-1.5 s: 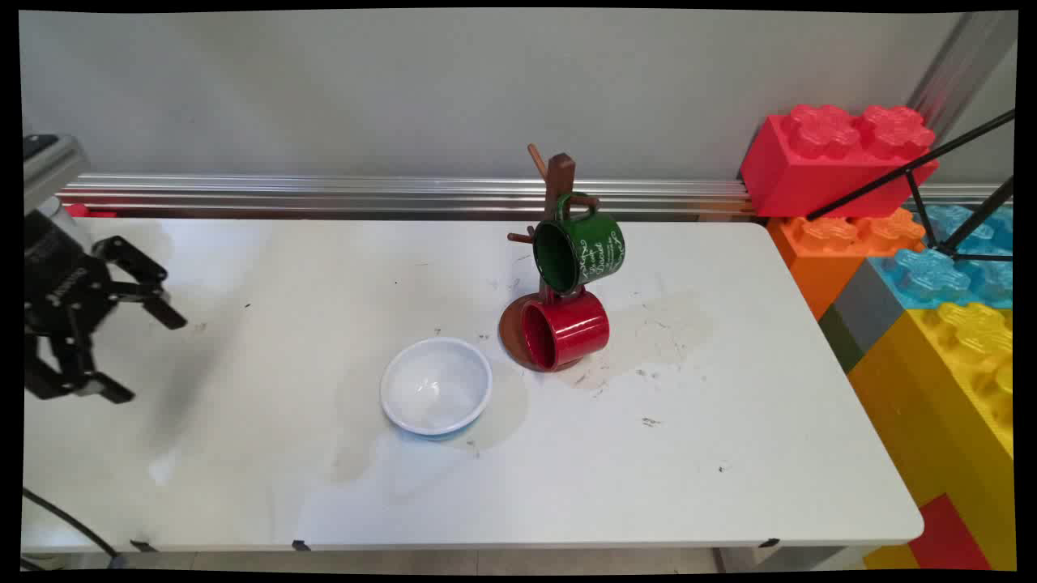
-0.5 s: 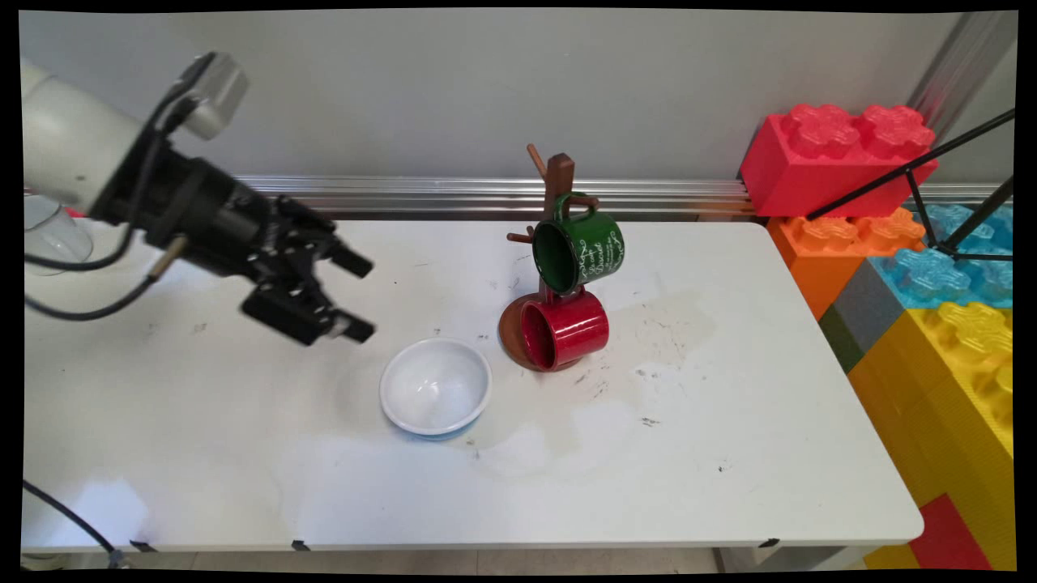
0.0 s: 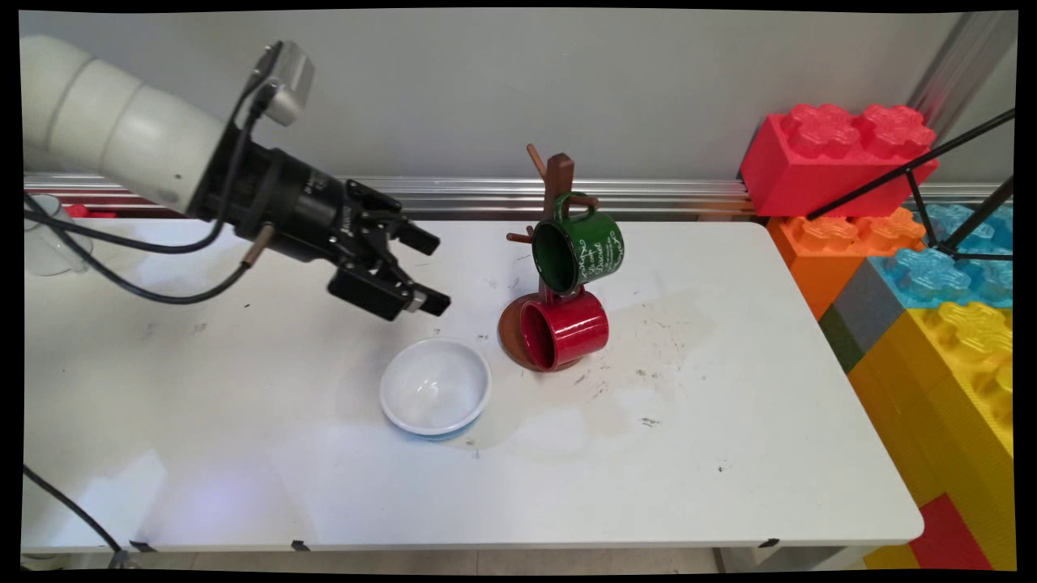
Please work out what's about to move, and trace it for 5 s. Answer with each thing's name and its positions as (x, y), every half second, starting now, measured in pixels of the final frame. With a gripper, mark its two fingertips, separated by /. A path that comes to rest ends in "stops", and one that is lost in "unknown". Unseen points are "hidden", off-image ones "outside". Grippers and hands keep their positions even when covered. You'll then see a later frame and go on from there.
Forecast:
green mug with white lettering: (578, 249) (578, 249) (578, 249) (578, 249) (578, 249) (578, 249) (578, 249) (578, 249) (591, 244) (600, 240) (610, 245)
black robot gripper: (446, 306)/(436, 246) (486, 308)/(470, 253) (526, 311)/(504, 260) (554, 307)/(529, 260) (577, 303)/(552, 258) (596, 299)/(569, 256) (613, 293)/(580, 252) (622, 286)/(588, 247) (609, 275)/(594, 257) (608, 270)/(601, 261) (617, 273)/(610, 265)

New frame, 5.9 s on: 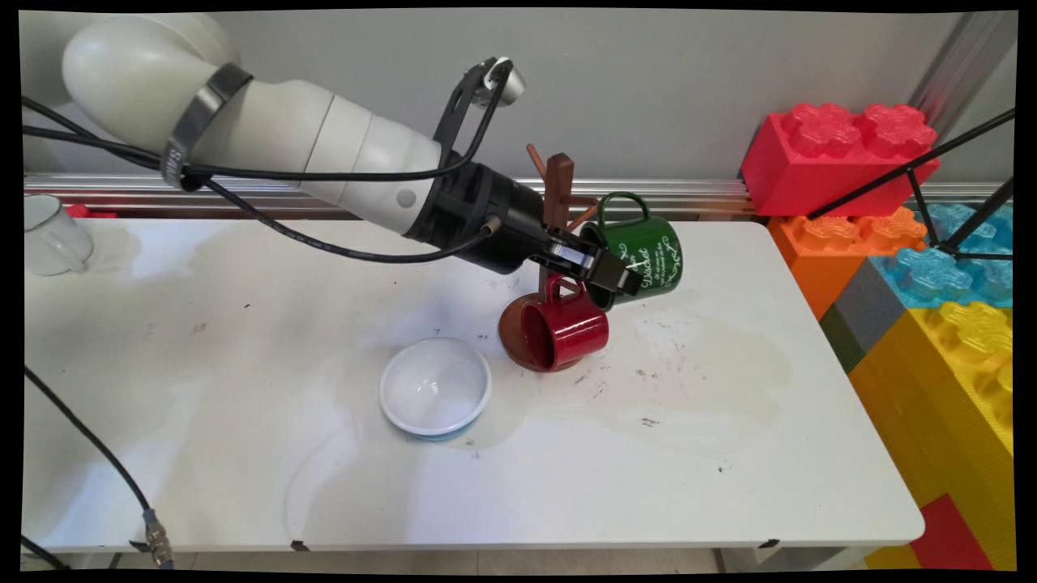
green mug with white lettering: (634, 258) (595, 266) (557, 274) (473, 266) (399, 248) (381, 255) (364, 261) (362, 270) (371, 280) (378, 290) (382, 302)
black robot gripper: (637, 285)/(630, 277) (594, 296)/(589, 287) (551, 308)/(548, 298) (458, 300)/(457, 290) (378, 279)/(379, 269) (361, 281)/(363, 272) (344, 283)/(347, 276) (342, 288)/(346, 282) (350, 296)/(354, 291) (357, 305)/(362, 300) (361, 315)/(366, 310)

